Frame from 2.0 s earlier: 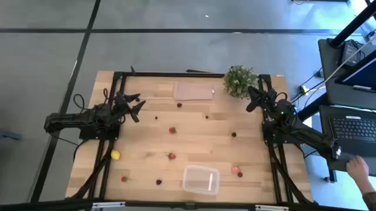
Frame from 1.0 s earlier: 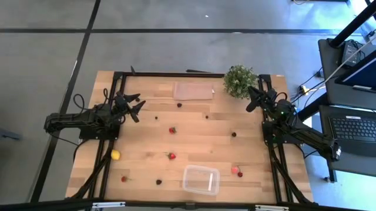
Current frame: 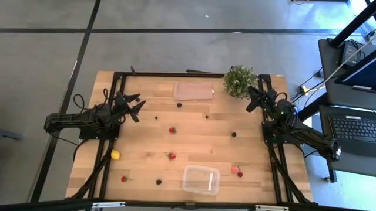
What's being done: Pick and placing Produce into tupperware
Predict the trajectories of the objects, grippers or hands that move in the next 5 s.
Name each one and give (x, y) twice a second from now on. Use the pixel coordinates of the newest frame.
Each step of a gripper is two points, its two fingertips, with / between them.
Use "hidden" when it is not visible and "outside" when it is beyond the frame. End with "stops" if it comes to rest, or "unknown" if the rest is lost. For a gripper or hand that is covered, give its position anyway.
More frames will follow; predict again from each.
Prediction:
robot's right gripper: (248, 88)/(250, 87) (249, 88)/(250, 87) (249, 87)/(251, 86) (250, 86)/(251, 86) (248, 87)/(252, 84) (247, 95)/(251, 88) (242, 109)/(244, 101) (237, 133)/(237, 124) (234, 138)/(236, 130) stops

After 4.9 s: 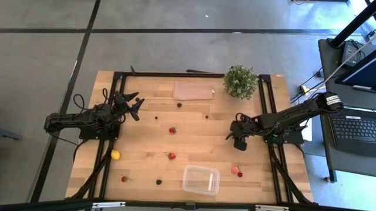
robot's right gripper: (233, 138)/(234, 131) (233, 137)/(234, 133) (222, 138)/(222, 134) (207, 148)/(206, 143) (208, 175)/(206, 170) (208, 182)/(207, 177) (209, 183)/(207, 176) (218, 174)/(215, 164) (236, 165)/(238, 155) (235, 173)/(235, 164) (235, 174)/(234, 165)

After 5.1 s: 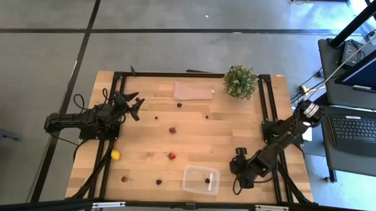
blackberry: (208, 181) (208, 181) (208, 181) hidden hidden hidden (207, 185) (208, 186) (209, 186) (211, 188) (211, 188)
robot's right gripper: (236, 174)/(234, 165) (234, 173)/(234, 169) (223, 175)/(222, 171) (208, 177)/(207, 173) (207, 180)/(206, 176) (208, 183)/(206, 177) (213, 180)/(211, 167) (237, 173)/(243, 163) (241, 173)/(250, 167) (237, 177)/(246, 172) (238, 176)/(245, 172)

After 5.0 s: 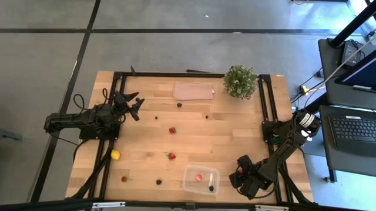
robot's right gripper: (238, 176)/(245, 172) (241, 174)/(244, 173) (238, 174)/(241, 172) (214, 174)/(214, 170) (209, 183)/(210, 179) (210, 183)/(210, 179) (208, 183)/(208, 173) (202, 148)/(205, 134) (199, 120)/(200, 107) (202, 106)/(205, 95) (207, 117)/(209, 107)

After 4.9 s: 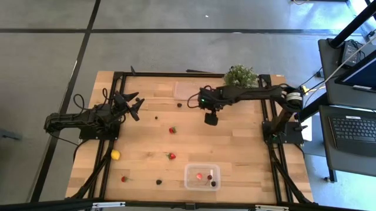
robot's right gripper: (207, 116)/(209, 106) (209, 121)/(211, 112) (206, 123)/(208, 113) (205, 122)/(208, 113) (205, 122)/(208, 112) (205, 122)/(208, 113) (206, 124)/(208, 114) (205, 123)/(207, 116) (206, 121)/(207, 119) (197, 123)/(198, 121) (198, 151)/(198, 149)

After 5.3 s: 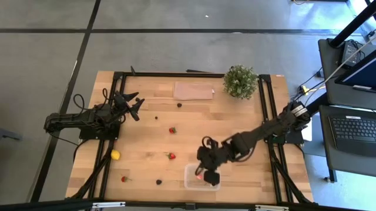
robot's right gripper: (201, 167)/(201, 165) (213, 176)/(213, 174) (214, 176)/(214, 174) (208, 179)/(209, 171) (206, 180)/(206, 169) (208, 182)/(207, 170) (212, 182)/(209, 170) (204, 177)/(202, 165) (206, 130)/(205, 118) (220, 119)/(222, 110) (222, 116)/(224, 108)

